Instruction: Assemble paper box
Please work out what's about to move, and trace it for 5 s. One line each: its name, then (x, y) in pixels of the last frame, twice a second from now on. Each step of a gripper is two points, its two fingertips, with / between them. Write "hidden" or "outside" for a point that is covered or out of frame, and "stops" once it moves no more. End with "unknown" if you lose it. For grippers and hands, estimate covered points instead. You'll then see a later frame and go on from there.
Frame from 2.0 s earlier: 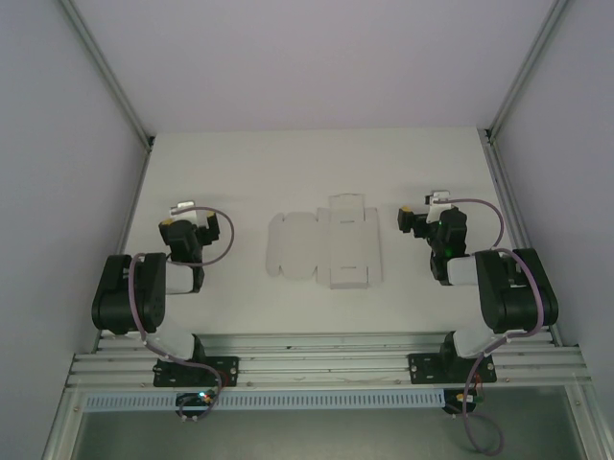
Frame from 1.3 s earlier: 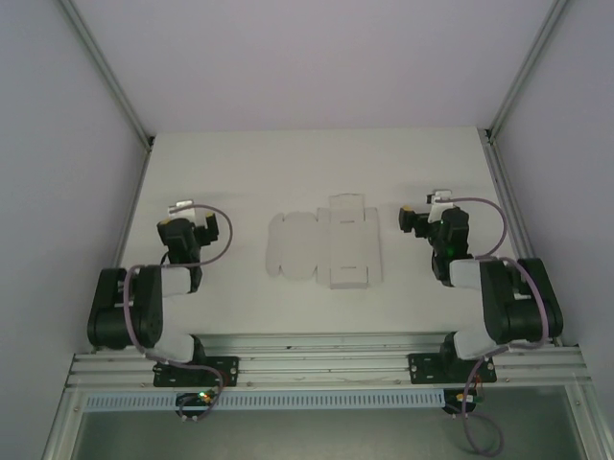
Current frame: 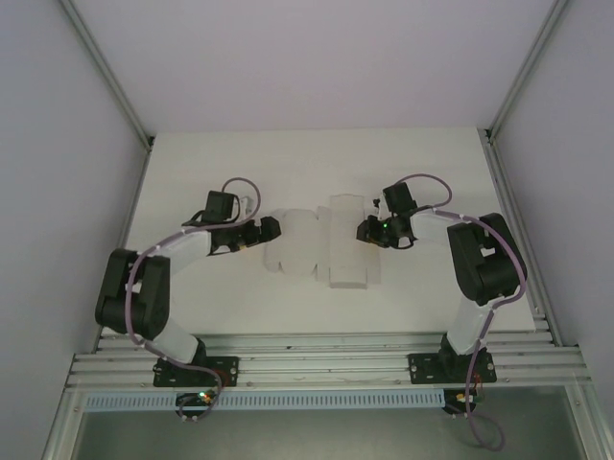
white paper box: (325, 242) (326, 240) (326, 237) (327, 218) (340, 193) (345, 189) (338, 207) (328, 234) (325, 244) stops
robot's left gripper: (252, 236)/(278, 228) (271, 235)/(290, 225) (287, 225)/(290, 222) (293, 203)/(294, 203) (298, 181)/(298, 181) (296, 180)/(296, 180) (253, 205)/(280, 201) (242, 217)/(271, 211) (264, 187)/(291, 182) (276, 194)/(303, 195) (286, 193)/(317, 196)
robot's right gripper: (357, 237)/(365, 239) (357, 235)/(364, 237) (356, 234)/(363, 236) (367, 215)/(383, 218) (388, 216)/(399, 221) (389, 215)/(390, 215) (375, 224)/(375, 224) (369, 218)/(369, 218) (354, 213)/(354, 213) (352, 213)/(352, 213) (354, 218)/(354, 218)

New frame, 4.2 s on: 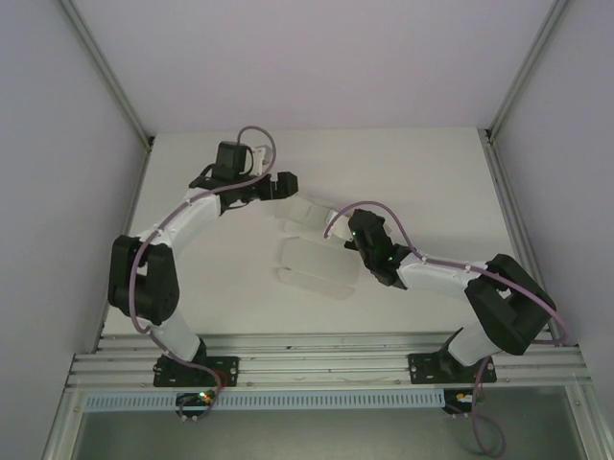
white paper box: (324, 245) (323, 246) (320, 244) (317, 239) (314, 238) (315, 239) (315, 239) (316, 239) (318, 242) (321, 248) (321, 250)
robot's left gripper: (270, 184)/(297, 182) (282, 197)/(309, 200) (288, 190)/(321, 191) (260, 203)/(287, 200) (275, 205)/(286, 204) (283, 203)/(284, 203) (297, 210)/(299, 211) (311, 219)/(314, 220) (307, 219)/(316, 221) (238, 217)/(267, 216) (225, 230)/(251, 219)
robot's right gripper: (353, 213)/(353, 213) (351, 214)/(351, 214) (355, 221)/(356, 221) (356, 213)/(356, 213) (354, 216)/(354, 216) (354, 217)/(354, 217) (355, 219)/(355, 219) (354, 220)/(354, 220) (356, 221)/(356, 221) (346, 215)/(346, 215) (332, 220)/(332, 220)

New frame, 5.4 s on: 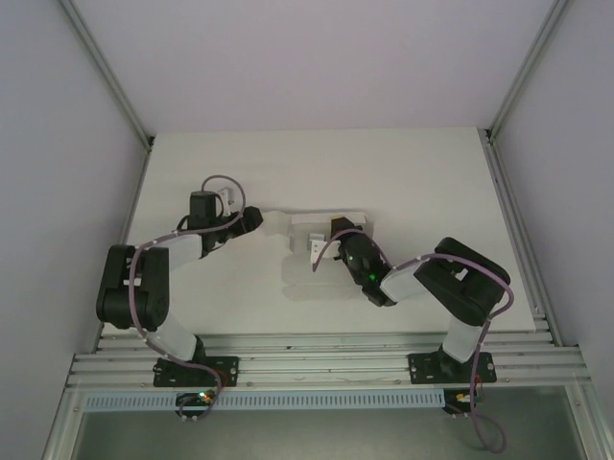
robot's left gripper: (242, 219)/(260, 212) (234, 210)/(251, 205) (260, 210)/(273, 208) (283, 228)/(294, 230) (281, 241)/(291, 244) (286, 237)/(297, 242) (286, 233)/(299, 240) (294, 228)/(299, 230) (295, 221)/(296, 221) (304, 225)/(305, 225) (312, 227)/(313, 227)
robot's right gripper: (332, 218)/(332, 218) (333, 219)/(333, 219) (333, 219)/(333, 219) (334, 221)/(334, 221) (335, 224)/(335, 224) (334, 227)/(334, 227) (334, 228)/(334, 228) (334, 229)/(334, 228) (334, 244)/(337, 229) (363, 218)/(390, 202) (330, 213)/(341, 208)

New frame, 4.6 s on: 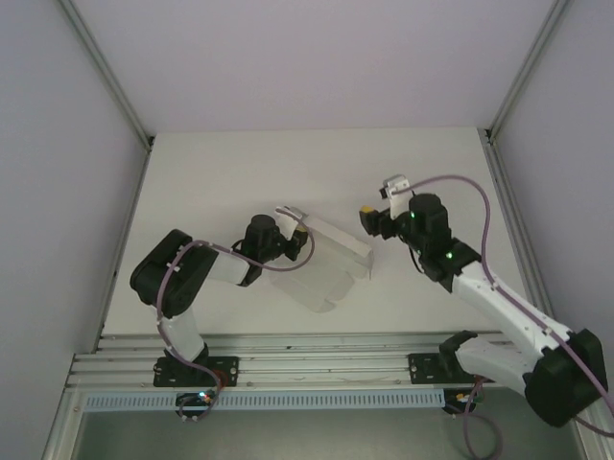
white paper box: (319, 261) (321, 261) (314, 257) (320, 253) (324, 250) (322, 248) (318, 244) (317, 242) (318, 239) (319, 236) (320, 234)
robot's left gripper: (307, 226)/(308, 227) (314, 226)/(315, 227) (314, 219)/(317, 221) (315, 219)/(316, 220) (314, 213)/(315, 214) (304, 218)/(306, 218) (294, 211)/(295, 211) stops
robot's right gripper: (363, 208)/(387, 195) (327, 220)/(338, 216) (322, 222)/(330, 220) (321, 219)/(328, 218) (323, 214)/(330, 214) (336, 212)/(350, 213) (354, 212)/(380, 208) (341, 218)/(368, 215) (352, 214)/(381, 214) (373, 243)/(404, 244) (361, 222)/(393, 219)

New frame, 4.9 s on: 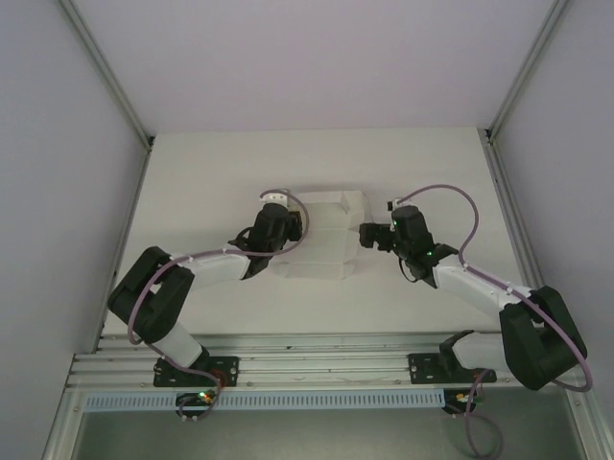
robot's right gripper: (364, 227)/(396, 227) (350, 219)/(382, 209) (348, 223)/(379, 207) (356, 224)/(387, 210) (346, 226)/(377, 215) (340, 225)/(373, 215) (366, 218)/(398, 210) (367, 225)/(386, 218) (335, 223)/(347, 215) (336, 217)/(349, 211) (339, 215)/(355, 205)

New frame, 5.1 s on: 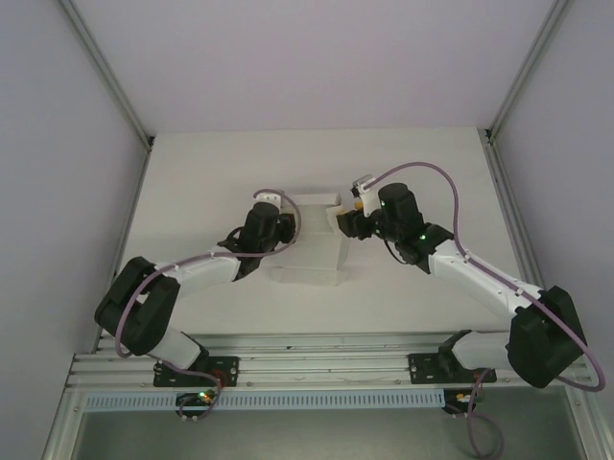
white paper box: (311, 237) (313, 234) (316, 230) (318, 231) (317, 229) (296, 228) (281, 233) (298, 239) (310, 237) stops
robot's left gripper: (289, 213)/(290, 213) (290, 211)/(291, 211) (287, 202)/(288, 202) (283, 209)/(285, 208) (284, 208)/(286, 208) (277, 202)/(278, 202) (287, 199)/(288, 201) (302, 219)/(302, 220) (310, 204)/(313, 228) (296, 143)/(318, 174) (207, 207)/(243, 208)
robot's right gripper: (339, 214)/(354, 205) (334, 215)/(345, 208) (346, 189)/(348, 189) (345, 194)/(347, 194) (329, 202)/(353, 194) (351, 196)/(383, 188) (393, 225)/(426, 228) (396, 230)/(429, 235) (398, 235)/(431, 239) (378, 232)/(408, 228) (317, 223)/(329, 200)

